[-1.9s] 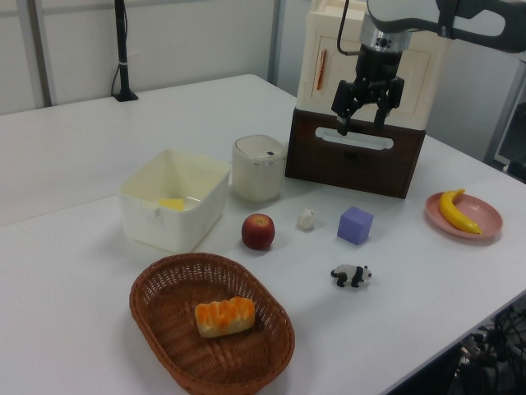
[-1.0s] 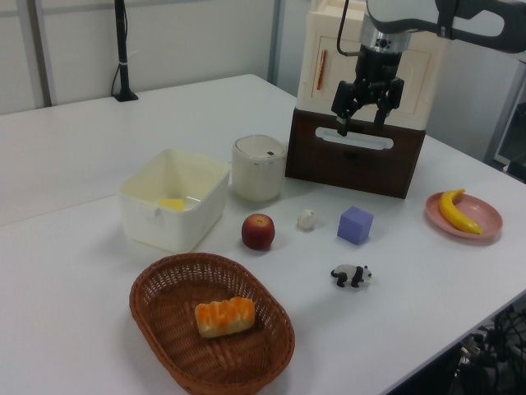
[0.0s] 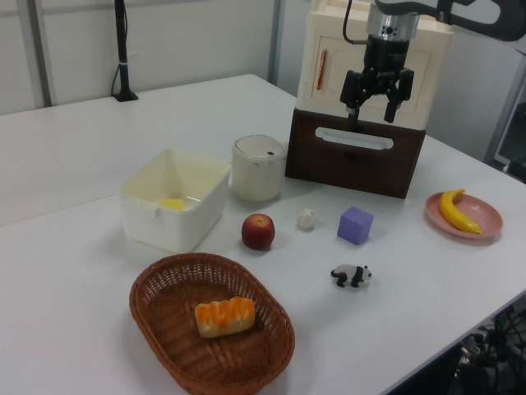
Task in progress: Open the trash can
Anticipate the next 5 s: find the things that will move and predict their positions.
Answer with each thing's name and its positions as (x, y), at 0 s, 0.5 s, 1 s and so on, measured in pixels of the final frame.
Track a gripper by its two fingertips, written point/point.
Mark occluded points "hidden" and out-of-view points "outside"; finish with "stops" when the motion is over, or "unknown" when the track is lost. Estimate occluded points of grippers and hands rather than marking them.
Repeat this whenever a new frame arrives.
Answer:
gripper: (386, 122)/(352, 126) (364, 125)/(331, 130) (362, 114)/(331, 117) (316, 103)/(312, 103) (294, 114)/(293, 114) (285, 127)/(285, 127) (274, 137)/(273, 137) (274, 138)/(274, 138) (272, 143)/(272, 143) (271, 146)/(271, 147) (268, 148)/(268, 148)

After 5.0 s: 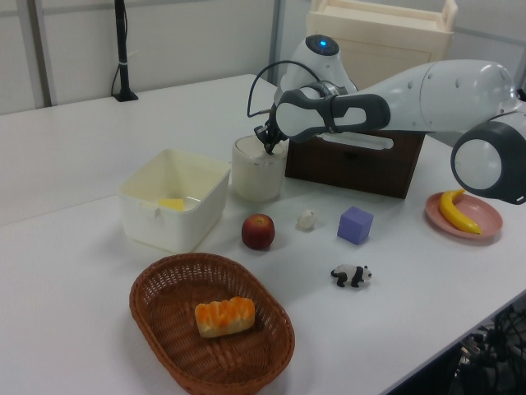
gripper: (268, 148)/(268, 148) (268, 149)/(268, 149) (269, 148)/(269, 148) (269, 148)/(269, 148) (269, 149)/(268, 149) (269, 149)/(269, 150) (270, 150)/(269, 150) (269, 150)/(269, 150) (282, 110)/(282, 110) (313, 115)/(310, 115) (349, 130)/(319, 134)

